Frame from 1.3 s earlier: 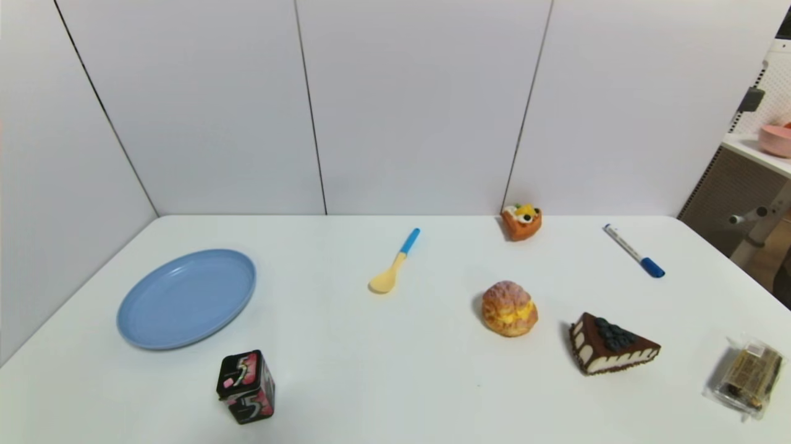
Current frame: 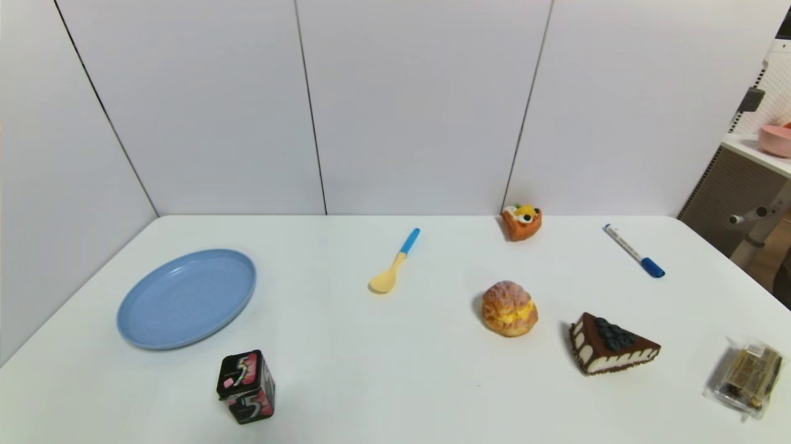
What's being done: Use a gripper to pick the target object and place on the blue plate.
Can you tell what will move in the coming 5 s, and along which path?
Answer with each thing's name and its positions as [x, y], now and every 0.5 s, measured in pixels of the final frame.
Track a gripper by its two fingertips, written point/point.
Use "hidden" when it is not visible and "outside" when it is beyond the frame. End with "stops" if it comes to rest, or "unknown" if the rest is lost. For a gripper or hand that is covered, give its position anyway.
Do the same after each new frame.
small black box with pink print: [246, 387] [246, 387] [246, 387] [246, 387] [246, 387] [246, 387] [246, 387] [246, 386] [247, 361] [247, 337] [223, 291]
robot's left gripper: outside [13, 347]/[98, 393] [170, 294]/[195, 386] [205, 330]/[191, 436] [220, 335]/[207, 429] [239, 338]/[227, 425] [252, 348]/[240, 432] [259, 350]/[249, 429] [262, 368]/[258, 403] [260, 335]/[260, 367] [234, 265]/[241, 289]

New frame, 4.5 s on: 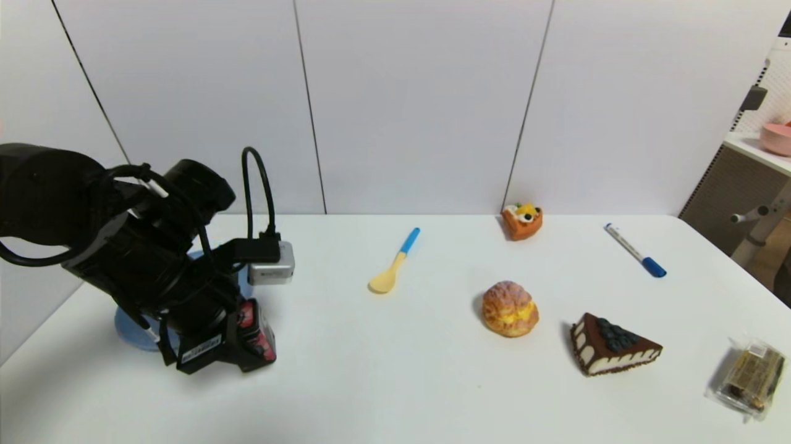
small black box with pink print: [247, 335] [221, 288] [202, 263] [200, 272] stops
robot's left gripper: [259, 329]/[260, 360] [231, 263]/[239, 286] [206, 254]/[216, 272] [201, 265]/[213, 285] [193, 260]/[212, 291] [149, 260]/[182, 297] [89, 298]/[146, 346] [49, 353]/[126, 405] [28, 435]/outside outside outside

